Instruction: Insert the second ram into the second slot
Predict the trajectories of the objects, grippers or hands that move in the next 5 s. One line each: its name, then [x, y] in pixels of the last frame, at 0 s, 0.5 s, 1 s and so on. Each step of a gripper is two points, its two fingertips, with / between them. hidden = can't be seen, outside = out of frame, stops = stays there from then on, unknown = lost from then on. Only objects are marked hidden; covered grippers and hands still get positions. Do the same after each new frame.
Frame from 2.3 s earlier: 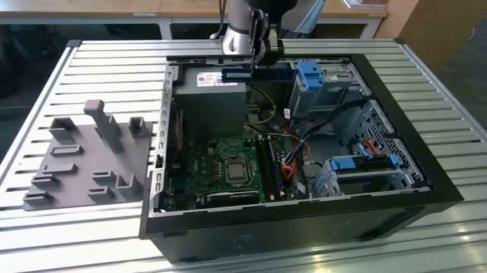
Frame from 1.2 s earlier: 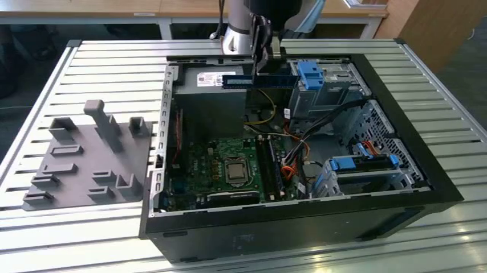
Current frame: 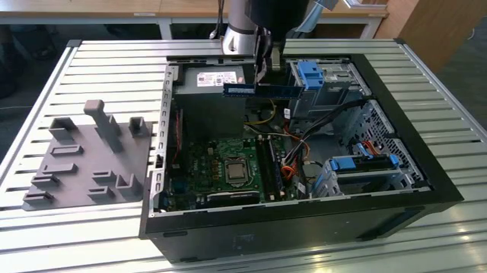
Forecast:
blue RAM stick: [263, 91] [263, 92] [263, 94] [263, 95] [263, 96] [263, 97] [264, 99] [265, 104] [266, 107] [267, 108] [267, 110]
gripper: [261, 91]/[262, 93] [262, 92]/[262, 94] [262, 93]/[261, 95] [262, 94]/[261, 96] [262, 95]/[261, 97] [262, 96]/[261, 98] [262, 97]/[261, 99] [263, 103]/[262, 104] [264, 105]/[262, 106] stops

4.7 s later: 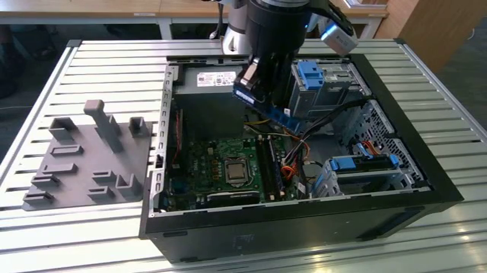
blue RAM stick: [267, 109] [268, 111] [268, 114] [269, 117] [269, 118] [269, 120] [269, 122] [269, 124] [268, 127] [268, 129] [267, 132]
gripper: [264, 107]/[263, 108] [264, 108]/[263, 109] [264, 109]/[263, 110] [265, 113]/[264, 114] [266, 115]/[264, 116] [266, 116]/[264, 117] [266, 117]/[264, 118] [266, 118]/[264, 119] stops

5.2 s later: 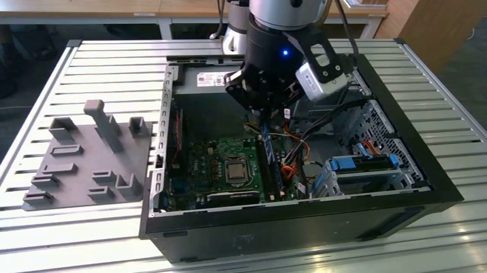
blue RAM stick: [266, 133] [267, 138] [268, 142] [269, 145] [269, 148] [269, 151] [269, 155] [269, 157] [269, 158] stops
gripper: [265, 123]/[263, 123] [266, 126]/[263, 126] [269, 129]/[267, 129] [270, 132]/[267, 132] [269, 135]/[267, 136] [268, 139]/[266, 139] [268, 141]/[266, 142] [268, 144]/[266, 144] [269, 147]/[266, 147] [270, 149]/[268, 149] [271, 151]/[269, 151]

